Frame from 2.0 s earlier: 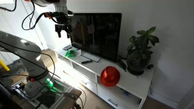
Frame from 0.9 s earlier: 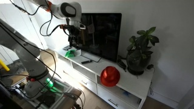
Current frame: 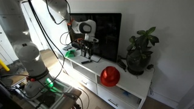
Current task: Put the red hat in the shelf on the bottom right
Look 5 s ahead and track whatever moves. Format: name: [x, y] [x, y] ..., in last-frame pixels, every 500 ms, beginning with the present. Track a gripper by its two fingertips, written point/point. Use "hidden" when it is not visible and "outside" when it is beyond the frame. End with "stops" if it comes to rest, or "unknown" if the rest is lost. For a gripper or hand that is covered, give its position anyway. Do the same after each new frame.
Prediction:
red hat: [110, 76] [110, 76] [110, 76] [110, 76] [110, 76] [110, 76] [110, 76] [110, 76] [110, 76] [111, 77] [111, 83]
gripper: [90, 59]/[85, 57] [95, 57]/[91, 55] [98, 57]/[94, 55] [99, 61]/[96, 58] [100, 62]/[96, 59] [100, 63]/[97, 60] [103, 67]/[99, 65] [107, 70]/[102, 68] [108, 71]/[103, 70] [108, 72]/[106, 72] [109, 76]/[109, 76]

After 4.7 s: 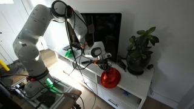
red hat: [111, 78] [112, 85] [109, 92] [107, 99] [107, 102] [109, 103] [109, 102] [111, 100] [112, 97] [112, 94] [112, 91]
gripper: [108, 73]/[107, 73] [110, 78]/[109, 78] [110, 85]/[109, 85] [107, 93]/[107, 93] [109, 98]/[109, 98] [110, 98]/[109, 98] [109, 99]/[109, 99] [111, 98]/[111, 98] [111, 94]/[110, 94] [112, 90]/[112, 90] [112, 89]/[112, 89]

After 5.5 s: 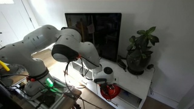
red hat: [110, 90] [110, 88] [109, 87] [110, 87] [110, 87] [111, 87] [112, 88] [113, 88] [114, 88] stops

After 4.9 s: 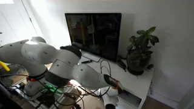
gripper: [112, 85]/[112, 84] [111, 85]/[112, 85] [111, 86]/[111, 85] [111, 86]/[112, 85] [110, 89]/[112, 85] [109, 92]/[112, 85] [110, 93]/[112, 86] [111, 92]/[112, 84] [111, 92]/[111, 84] [109, 91]/[108, 83] [109, 92]/[108, 84]

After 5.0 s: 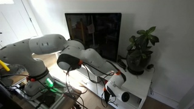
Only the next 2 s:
gripper: [109, 92]/[108, 84] [110, 95]/[109, 87] [111, 98]/[109, 88] [110, 94]/[107, 85] [108, 89]/[105, 80]

